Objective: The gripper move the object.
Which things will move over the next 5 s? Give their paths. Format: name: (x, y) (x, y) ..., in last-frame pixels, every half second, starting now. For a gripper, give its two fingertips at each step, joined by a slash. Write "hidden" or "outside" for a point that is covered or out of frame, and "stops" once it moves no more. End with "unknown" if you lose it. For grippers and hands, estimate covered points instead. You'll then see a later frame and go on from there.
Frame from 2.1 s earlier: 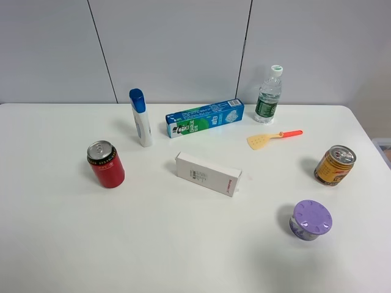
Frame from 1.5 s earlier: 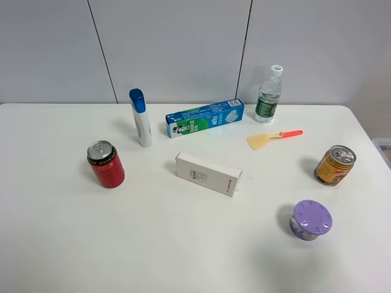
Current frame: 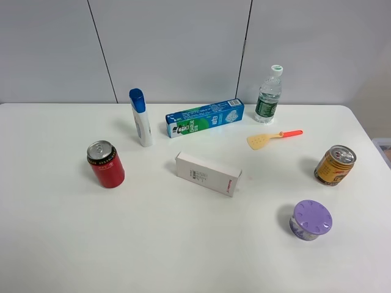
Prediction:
gold drink can: (335, 165) (335, 165) (335, 165) (335, 165) (335, 165) (334, 166) (333, 166) (332, 167) (331, 169) (339, 168) (345, 161)
black robot gripper: outside outside (364, 144)/(390, 145) (354, 138)/(390, 139) (332, 149)/(373, 150) (315, 160)/(359, 160) (309, 168)/(352, 166) (315, 170)/(349, 167) (320, 172)/(348, 169) (328, 171)/(358, 167) (333, 165)/(366, 158)

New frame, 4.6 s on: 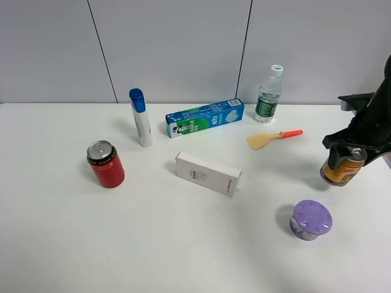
gold drink can: (343, 166) (344, 158) (298, 138) (251, 118) (218, 135) (189, 161) (167, 183) (169, 192) (171, 200) stops
black robot gripper: (331, 169)/(362, 165) (333, 162)/(365, 155) (293, 147)/(312, 132) (253, 131)/(259, 110) (223, 150)/(224, 126) (196, 177)/(193, 152) (175, 201)/(170, 174) (175, 211)/(171, 183) (175, 219)/(172, 189) (173, 220)/(173, 186) (184, 202)/(185, 169)

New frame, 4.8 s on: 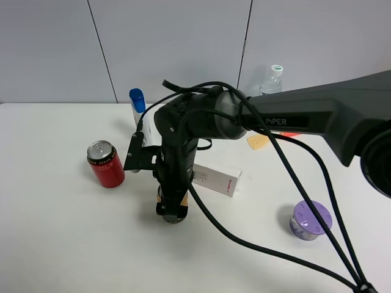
black robot gripper: (172, 220)/(173, 184) (197, 183)/(198, 153) (223, 145)/(224, 123) (304, 116)/(308, 103) outside outside outside outside outside outside outside

